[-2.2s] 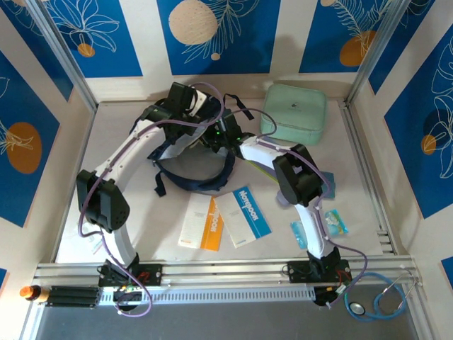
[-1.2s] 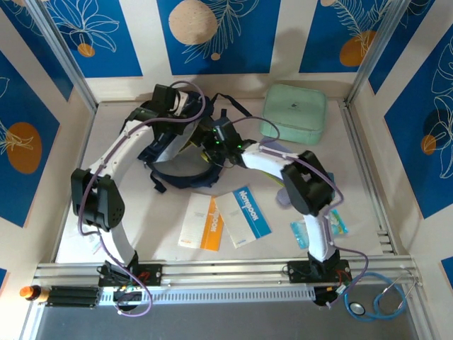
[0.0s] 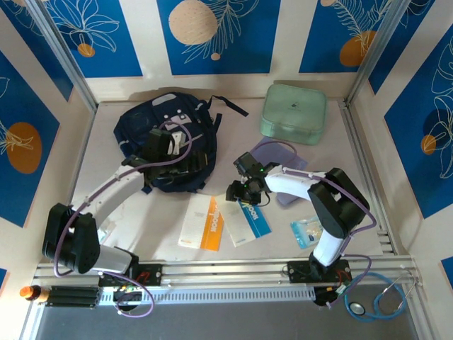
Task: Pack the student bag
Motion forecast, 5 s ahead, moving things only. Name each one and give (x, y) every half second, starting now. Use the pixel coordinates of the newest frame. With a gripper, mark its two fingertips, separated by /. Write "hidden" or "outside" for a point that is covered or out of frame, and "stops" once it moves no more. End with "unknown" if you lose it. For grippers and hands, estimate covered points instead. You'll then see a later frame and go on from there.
blue and white notebook: (243, 217) (248, 209) (251, 204) (251, 204) (252, 204) (253, 204) (242, 183) (228, 156) (216, 134) (213, 130) (211, 126)
robot's left gripper: (183, 164)/(204, 161) (208, 184)/(227, 179) (229, 191)/(238, 188) (232, 193)/(240, 190) (232, 194)/(240, 191) (235, 193)/(241, 190) (241, 190)/(244, 189) (230, 172)/(230, 172) (199, 122)/(199, 122) (195, 118)/(195, 118) (192, 123)/(192, 123)
robot's right gripper: (232, 199)/(244, 201) (249, 186)/(261, 191) (258, 190)/(269, 195) (259, 192)/(269, 197) (258, 192)/(268, 197) (259, 192)/(268, 197) (257, 192)/(267, 196) (254, 174)/(267, 182) (243, 139)/(249, 152) (223, 133)/(226, 145) (230, 132)/(230, 134)

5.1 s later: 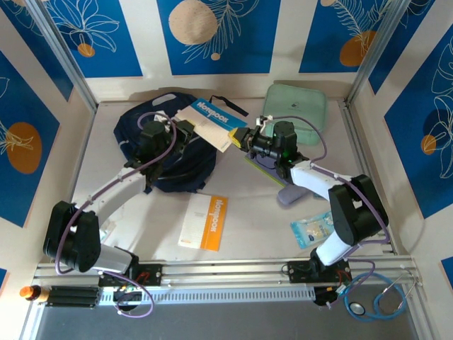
navy blue backpack: (168, 142) (168, 142) (168, 142) (168, 142) (168, 141) (170, 144) (174, 148) (178, 149) stops
blue and white notebook: (210, 125) (226, 131) (241, 138) (248, 144) (249, 145) (238, 150) (218, 160) (202, 146) hidden hidden hidden
robot's left gripper: (192, 125)/(192, 124) (174, 148)/(195, 143) (176, 157)/(191, 167) (176, 156)/(184, 163) (179, 157)/(180, 158) (177, 141)/(177, 141) (178, 133)/(178, 133) (179, 131)/(179, 131) stops
robot's right gripper: (230, 133)/(230, 134) (248, 140)/(248, 140) (260, 145)/(260, 145) (260, 150)/(260, 151) (260, 150)/(260, 150) (257, 154)/(257, 154) (232, 162)/(233, 162) (207, 145)/(207, 145) (192, 143)/(192, 143) (184, 141)/(188, 146) (199, 158)/(209, 166)

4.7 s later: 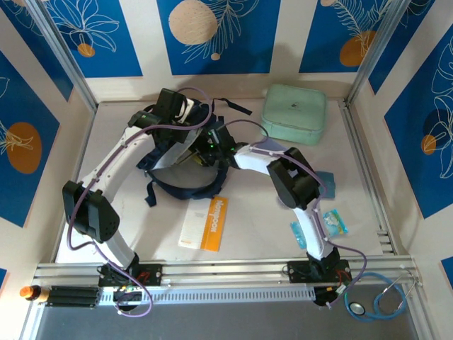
orange and white notebook: (203, 222) (203, 222) (203, 222) (203, 222) (210, 221) (230, 215) (242, 210) stops
robot's left gripper: (178, 128)/(178, 128) (178, 138)/(183, 140) (171, 152)/(191, 155) (158, 154)/(182, 152) (161, 155)/(184, 152) (166, 154)/(188, 151) (194, 165)/(214, 163) (220, 190)/(234, 190) (223, 199)/(234, 199) stops
robot's right gripper: (187, 147)/(195, 156) (214, 171)/(229, 178) (218, 204)/(240, 198) (216, 217)/(236, 207) (221, 223)/(240, 212) (250, 212)/(269, 206) (253, 191)/(270, 194) (252, 193)/(261, 197) (253, 197)/(262, 201) stops

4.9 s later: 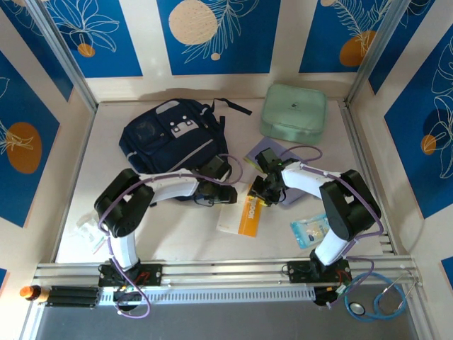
orange and white notebook: (241, 210) (242, 208) (243, 207) (237, 192) (220, 156) (205, 127) (197, 124) (220, 129) (243, 134) (261, 142) (263, 144)
robot's left gripper: (224, 201)/(234, 201) (231, 196)/(238, 196) (234, 196)/(240, 196) (231, 193)/(231, 193) (207, 147)/(207, 147) (197, 125)/(197, 124) (188, 123)/(189, 123) (188, 131)/(189, 128) (181, 151)/(199, 146) (193, 161)/(206, 168) (193, 161)/(201, 167)
robot's right gripper: (253, 198)/(261, 202) (253, 198)/(261, 202) (253, 198)/(261, 202) (250, 190)/(262, 197) (239, 159)/(253, 171) (217, 142)/(224, 157) (211, 137)/(213, 145) (217, 140)/(217, 140) (243, 138)/(243, 138) (268, 150)/(268, 150) (270, 151)/(270, 151)

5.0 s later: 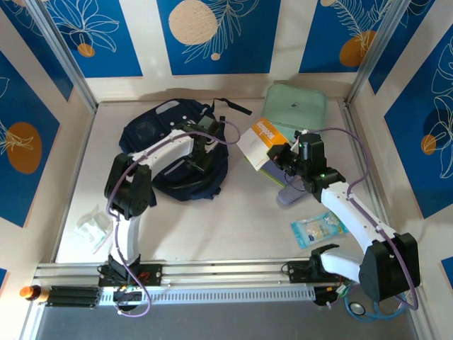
navy blue backpack: (177, 149) (177, 149) (180, 150) (185, 152) (189, 152) (191, 153) (193, 153) (188, 156) (172, 160) stops
orange and white notebook: (263, 144) (266, 142) (265, 148) (242, 153) (219, 154) hidden hidden hidden hidden hidden hidden
robot's left gripper: (193, 161)/(201, 167) (197, 163)/(199, 165) (194, 148)/(194, 148) (197, 138)/(197, 138) (202, 136)/(202, 136) (205, 135)/(205, 135) (203, 131)/(203, 131) (192, 135)/(192, 135) (162, 151)/(181, 157) (166, 146)/(191, 143) (175, 148)/(198, 143)
robot's right gripper: (270, 151)/(270, 151) (273, 150)/(273, 151) (274, 153)/(274, 154) (250, 161)/(250, 161) (223, 152)/(224, 152) (210, 155)/(211, 156) (199, 146)/(207, 154) (215, 153)/(224, 165) (251, 158)/(265, 168) (263, 157)/(282, 165) (262, 164)/(279, 173)

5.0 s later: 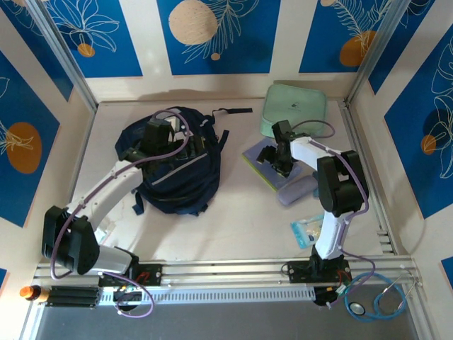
purple notebook with green spine: (272, 164) (250, 172) (250, 172) (251, 173) (253, 173) (255, 173) (257, 172) (258, 171) (255, 167) (237, 153) (214, 134)
robot's left gripper: (175, 148)/(198, 143) (202, 157)/(221, 150) (227, 162)/(242, 157) (232, 168)/(246, 164) (233, 173)/(243, 171) (234, 174)/(245, 172) (237, 172)/(245, 169) (243, 169)/(249, 167) (245, 168)/(245, 168) (224, 149)/(224, 149) (200, 138)/(200, 138)
robot's right gripper: (262, 163)/(279, 173) (236, 169)/(250, 180) (255, 159)/(265, 165) (258, 167)/(268, 173) (260, 168)/(270, 173) (260, 168)/(269, 174) (261, 167)/(270, 173) (261, 167)/(270, 173) (262, 167)/(270, 173) (256, 158)/(267, 171) (233, 149)/(240, 165)

